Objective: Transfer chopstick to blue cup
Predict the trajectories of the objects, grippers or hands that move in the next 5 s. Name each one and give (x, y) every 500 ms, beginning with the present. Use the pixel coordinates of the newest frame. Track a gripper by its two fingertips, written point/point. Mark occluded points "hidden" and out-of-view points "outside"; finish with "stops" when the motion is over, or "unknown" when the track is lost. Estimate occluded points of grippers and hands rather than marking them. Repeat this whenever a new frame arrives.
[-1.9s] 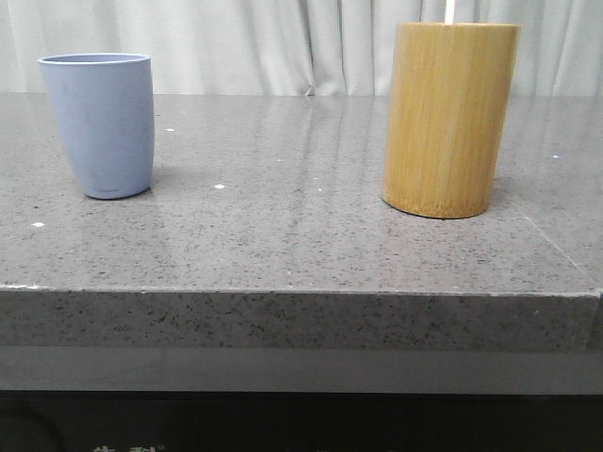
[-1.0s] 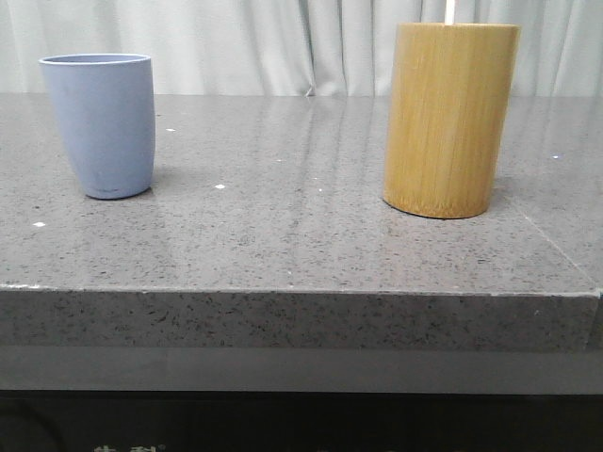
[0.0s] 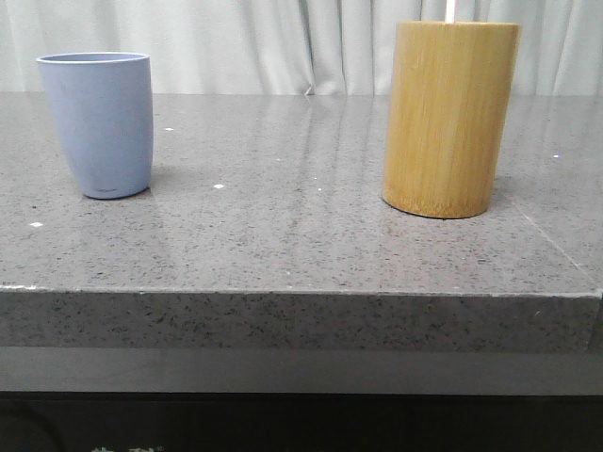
blue cup: (103, 125) (103, 125) (103, 125) (103, 125) (103, 125) (104, 125) (108, 124) (112, 123) (205, 63) (267, 119) (284, 133)
black robot gripper: outside outside outside outside outside outside outside (147, 109)/(165, 111) (239, 40)/(257, 39) (304, 101)/(322, 102) (298, 110)/(354, 105)

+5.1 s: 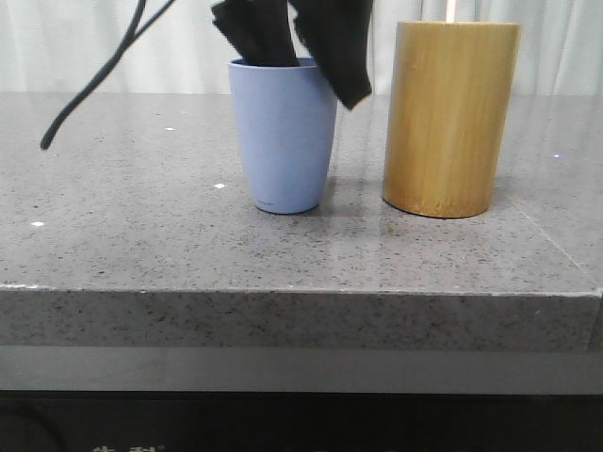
pink chopstick: (447, 61) (447, 61) (447, 61) (447, 61) (447, 61) (447, 61) (451, 44) (457, 23) hidden hidden hidden

